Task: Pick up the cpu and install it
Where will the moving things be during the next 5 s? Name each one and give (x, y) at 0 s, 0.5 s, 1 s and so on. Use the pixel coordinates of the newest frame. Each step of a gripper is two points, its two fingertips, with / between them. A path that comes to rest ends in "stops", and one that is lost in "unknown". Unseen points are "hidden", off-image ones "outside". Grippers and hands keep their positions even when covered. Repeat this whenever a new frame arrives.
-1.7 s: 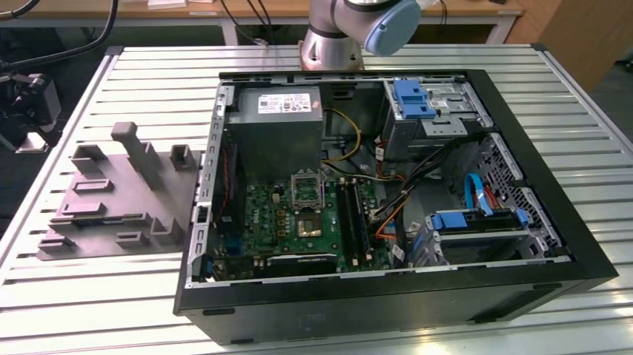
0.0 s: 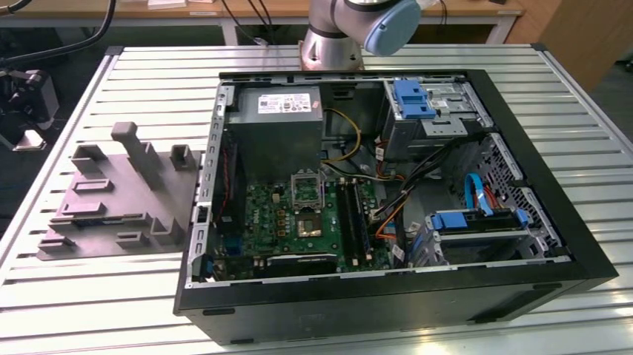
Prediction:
silver square CPU: (30, 140) (30, 140) (31, 140) (31, 139) (27, 136) (23, 133) (18, 128) stops
gripper: (54, 146)/(26, 147) (54, 146)/(26, 147) (55, 146)/(27, 147) (55, 145)/(26, 147) (52, 143)/(23, 144) (48, 138)/(19, 139) (45, 134)/(15, 135) stops

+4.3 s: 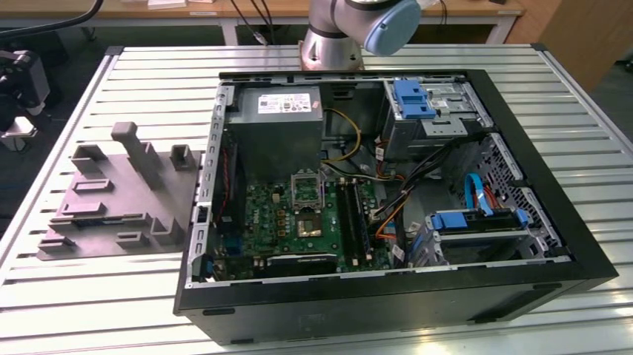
silver square CPU: (20, 127) (21, 127) (22, 127) (21, 127) (19, 124) (16, 121) (14, 117) stops
gripper: (46, 133)/(16, 134) (48, 133)/(18, 134) (48, 133)/(18, 134) (48, 133)/(18, 134) (46, 131)/(16, 132) (43, 127)/(13, 129) (40, 124)/(9, 125) stops

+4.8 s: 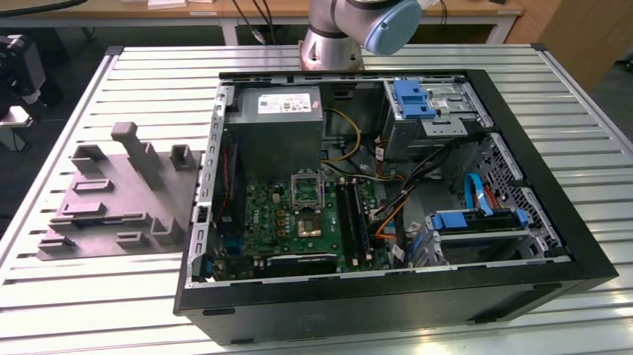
silver square CPU: (15, 116) (10, 111) (6, 107) (4, 105) (5, 104) (6, 104) (8, 103) stops
gripper: (42, 123)/(11, 124) (36, 117)/(5, 118) (33, 114)/(1, 115) (31, 111)/outside (30, 110)/outside (31, 110)/outside (34, 110)/(2, 111) stops

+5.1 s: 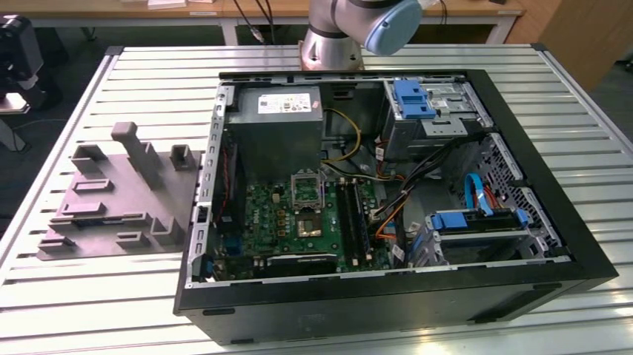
silver square CPU: (12, 103) (13, 103) (15, 103) (16, 103) (18, 103) (19, 103) (20, 103) stops

